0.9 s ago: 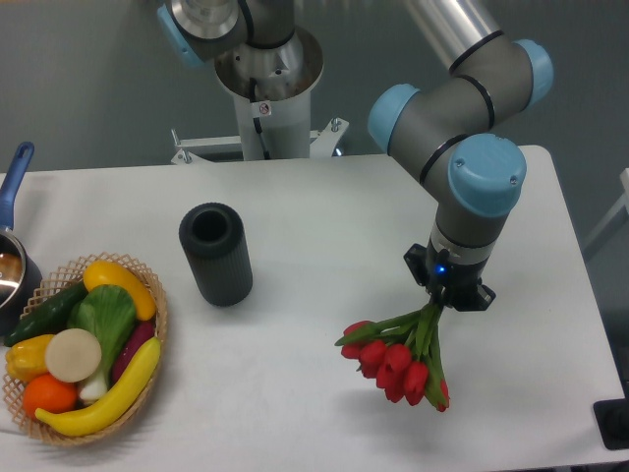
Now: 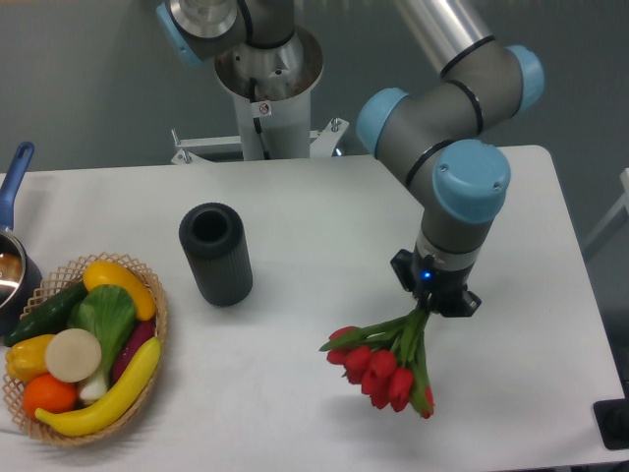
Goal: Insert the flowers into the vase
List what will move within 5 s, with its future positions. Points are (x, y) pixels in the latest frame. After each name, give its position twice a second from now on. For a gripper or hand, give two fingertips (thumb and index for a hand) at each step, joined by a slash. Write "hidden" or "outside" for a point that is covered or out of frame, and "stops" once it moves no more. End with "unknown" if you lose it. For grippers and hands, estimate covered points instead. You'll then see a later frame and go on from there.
red tulip bouquet: (385, 362) (333, 388) (280, 412) (235, 408) (211, 358) (196, 277) (182, 197) (176, 183) (169, 170) (163, 156) (177, 169)
gripper: (424, 309)/(423, 308) (379, 338)/(378, 337) (314, 366)/(313, 366) (261, 380)/(259, 378) (234, 346)/(230, 342) (224, 314)/(219, 310) (198, 233)/(193, 227) (184, 193)/(182, 190) (174, 190)/(171, 186) (180, 200)/(177, 196) (195, 213)/(192, 210)

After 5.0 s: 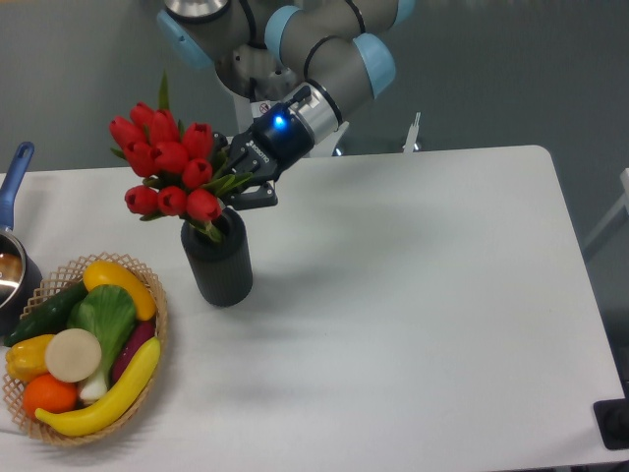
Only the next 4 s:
red tulip bouquet: (177, 169) (175, 174) (175, 179) (186, 194) stops
human hand: outside outside outside outside outside outside outside (192, 369)/(227, 351) (194, 311)/(243, 286)
gripper: (195, 213)/(192, 210) (194, 217)/(189, 212) (194, 218)/(187, 210) (213, 225)/(190, 200) (238, 227)/(201, 189) (264, 224)/(222, 189) (322, 217)/(273, 188) (400, 220)/(348, 199) (459, 234)/(406, 214)

